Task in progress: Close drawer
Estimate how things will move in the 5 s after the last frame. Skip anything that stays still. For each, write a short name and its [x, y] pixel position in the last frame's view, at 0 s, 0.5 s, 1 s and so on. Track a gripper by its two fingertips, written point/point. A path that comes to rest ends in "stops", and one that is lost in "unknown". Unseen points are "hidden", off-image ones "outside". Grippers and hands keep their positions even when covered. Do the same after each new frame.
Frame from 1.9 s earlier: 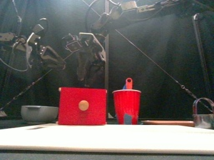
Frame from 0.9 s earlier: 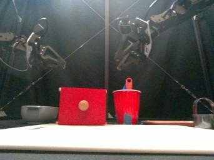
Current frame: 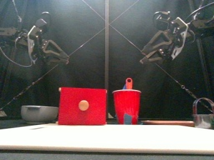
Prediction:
red drawer with wooden knob: [83, 106] [83, 106] [83, 106] [83, 106] [83, 106] [83, 106] [82, 106] [78, 106] [80, 107] [77, 107] [77, 107]
robot's left gripper: [66, 64]/[67, 56] [67, 63]/[68, 55] [71, 66]/[75, 58] [80, 78]/[84, 75] [85, 97]/[87, 96] [85, 103]/[87, 102] [88, 103]/[90, 103] [90, 103]/[91, 103] [93, 103]/[94, 103] stops
robot's right gripper: [145, 47]/[143, 60] [147, 50]/[145, 62] [140, 48]/[136, 61] [134, 63]/[133, 64] [125, 75]/[124, 75] [100, 89]/[99, 90] [82, 105]/[82, 105] [75, 107]/[75, 107] [77, 109]/[77, 109] [72, 108]/[72, 108] [71, 109]/[72, 109]

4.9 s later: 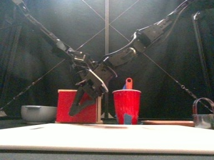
robot's right gripper: [71, 108]/[72, 108] [65, 102]/[65, 102] [67, 104]/[67, 104] [71, 107]/[71, 107] [71, 106]/[71, 106] [71, 106]/[71, 106] [71, 107]/[71, 107] [70, 107]/[71, 107] [70, 108]/[70, 108] [69, 108]/[69, 108] [68, 93]/[68, 93]

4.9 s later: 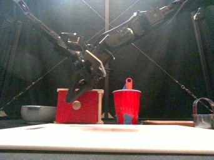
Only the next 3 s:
robot's left gripper: [95, 103]/[96, 102] [94, 99]/[95, 99] [92, 100]/[93, 99] [92, 100]/[92, 100] [91, 102]/[91, 102] stops
robot's right gripper: [67, 95]/[67, 96] [87, 89]/[87, 89] [97, 83]/[97, 83] [94, 91]/[94, 91] [79, 96]/[79, 96] [69, 104]/[70, 104] [69, 103]/[70, 103]

